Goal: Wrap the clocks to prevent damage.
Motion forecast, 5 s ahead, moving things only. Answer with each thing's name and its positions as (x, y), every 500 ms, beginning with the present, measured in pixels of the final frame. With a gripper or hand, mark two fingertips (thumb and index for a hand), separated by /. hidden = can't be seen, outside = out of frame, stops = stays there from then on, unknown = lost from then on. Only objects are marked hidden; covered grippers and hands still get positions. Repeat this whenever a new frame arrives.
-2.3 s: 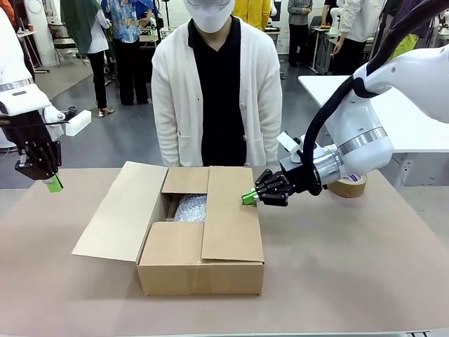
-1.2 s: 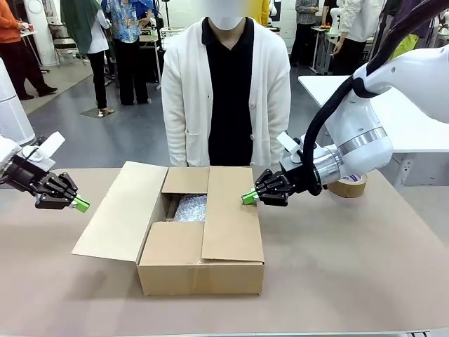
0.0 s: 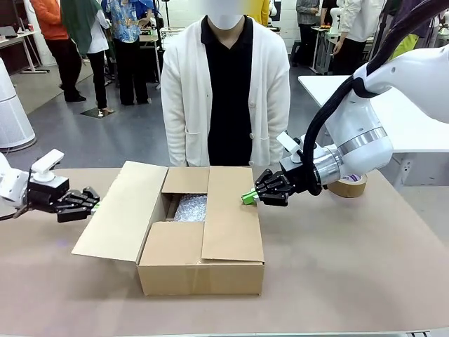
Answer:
brown cardboard box: (182, 227) (184, 222) (189, 223) (201, 229) stops
roll of brown packing tape: (347, 183) (347, 183) (347, 183) (347, 183) (347, 183) (347, 183) (297, 157) (239, 137) (222, 148) (216, 165) (209, 183)
hand on the left: outside outside outside outside outside outside (218, 139)/(213, 145) (215, 123)/(215, 130) (211, 142)/(211, 150) (207, 171)/(206, 180) (203, 200)/(201, 211)
hand on the right: outside outside outside outside (264, 163)/(271, 169) (324, 171)/(335, 174) (293, 146)/(296, 158) (239, 126)/(241, 134) (221, 133)/(225, 141) (212, 145)/(219, 156) (202, 157)/(213, 171)
robot's left gripper: (109, 214)/(109, 214) (120, 183)/(121, 183) (137, 187)/(137, 187) (161, 194)/(162, 194) (169, 202)/(169, 202) stops

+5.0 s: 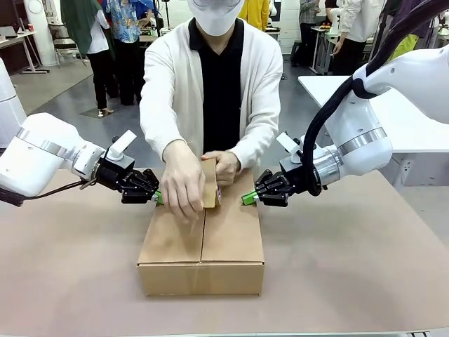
roll of brown packing tape: (209, 183) (206, 187) (205, 189) (205, 191) (205, 186) (207, 171) (208, 161) (208, 154) (205, 151) (208, 156) (210, 164)
hand on the left: (203, 200)/(201, 211) (198, 244)/(195, 254) (200, 262)/(198, 274) (202, 267)/(201, 281) (213, 250)/(207, 272) (226, 245)/(208, 274) stops
hand on the right: (202, 157)/(213, 171) (202, 167)/(204, 179) (202, 173)/(188, 179) (202, 175)/(187, 181) (202, 165)/(190, 176) (204, 150)/(195, 160) (205, 141)/(204, 151) (204, 133)/(199, 143) (202, 134)/(193, 140) (206, 145)/(196, 147) (208, 159)/(198, 160)

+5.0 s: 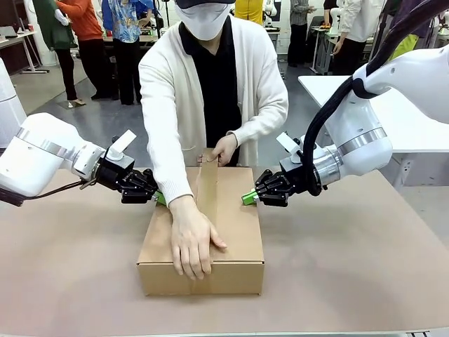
brown cardboard box: (201, 231) (201, 231) (201, 231) (201, 231) (201, 231) (201, 231) (201, 231) (201, 231) (201, 231) (201, 231) (199, 212)
roll of brown packing tape: (210, 164) (209, 168) (217, 163) (278, 166) (353, 181) stops
hand on the left: (226, 246)/(209, 273) (231, 218)/(215, 246) (220, 172)/(219, 187) (210, 169)/(214, 176) (203, 164)/(208, 173) outside outside outside (174, 154)/(170, 160) (167, 164)/(165, 177) (173, 152)/(161, 172)
hand on the right: (208, 159)/(198, 160) (209, 164)/(199, 163) (216, 154)/(214, 161) (270, 153)/(280, 161) (340, 167)/(354, 171) outside outside outside (258, 154)/(262, 163) (250, 163)/(257, 181) (245, 152)/(255, 171)
robot's left gripper: (168, 201)/(169, 201) (168, 202)/(169, 202) (169, 202)/(169, 202) (169, 202)/(169, 202) (169, 202)/(169, 202) (169, 202)/(169, 202) (165, 198)/(165, 198) (97, 147)/(97, 147) (71, 128)/(71, 128) stops
robot's right gripper: (243, 201)/(243, 201) (243, 201)/(243, 201) (243, 201)/(243, 201) (243, 201)/(243, 201) (243, 201)/(243, 201) (243, 201)/(243, 201) (244, 199)/(244, 199) (280, 158)/(280, 158) (311, 123)/(311, 123) (304, 128)/(304, 128) (305, 127)/(305, 128)

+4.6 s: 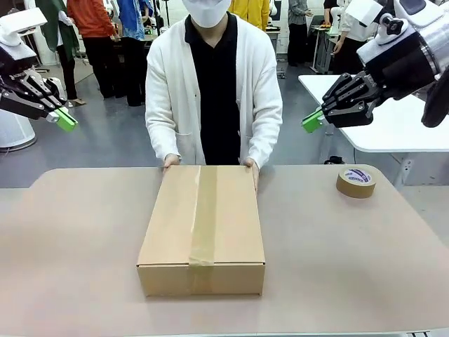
brown cardboard box: (201, 231) (198, 207) (231, 170) (267, 136) (320, 114) (359, 104) (377, 103) (387, 108) (395, 112) stops
hand on the left: (165, 167)/(163, 181) (175, 148)/(160, 169) (194, 126)/(186, 146) (219, 107)/(221, 125) (273, 100)/(283, 118) (318, 103)/(328, 116) (340, 108)/(349, 116) (357, 112)/(368, 119) (371, 115)/(384, 122) (375, 117)/(387, 123) (376, 118)/(387, 123)
hand on the right: (248, 166)/(255, 185) (245, 148)/(255, 167) (255, 125)/(265, 141) (268, 103)/(279, 113) (294, 89)/(302, 91) (314, 83)/(321, 87) (330, 84)/(337, 88) (341, 90)/(348, 95) (350, 94)/(356, 101) stops
robot's left gripper: (72, 127)/(72, 127) (72, 127)/(72, 127) (52, 128)/(77, 116) (47, 130)/(78, 116) (45, 131)/(79, 116) (45, 131)/(77, 117) (45, 131)/(78, 117) (32, 146)/(57, 128) (15, 136)/(30, 117) (3, 123)/(20, 103) (3, 125)/(19, 105)
robot's right gripper: (305, 128)/(305, 128) (305, 127)/(305, 128) (309, 114)/(314, 134) (311, 114)/(317, 136) (309, 118)/(315, 142) (309, 117)/(314, 139) (309, 117)/(313, 140) (342, 104)/(351, 120) (359, 111)/(371, 128) (354, 115)/(366, 132) (356, 115)/(368, 132)

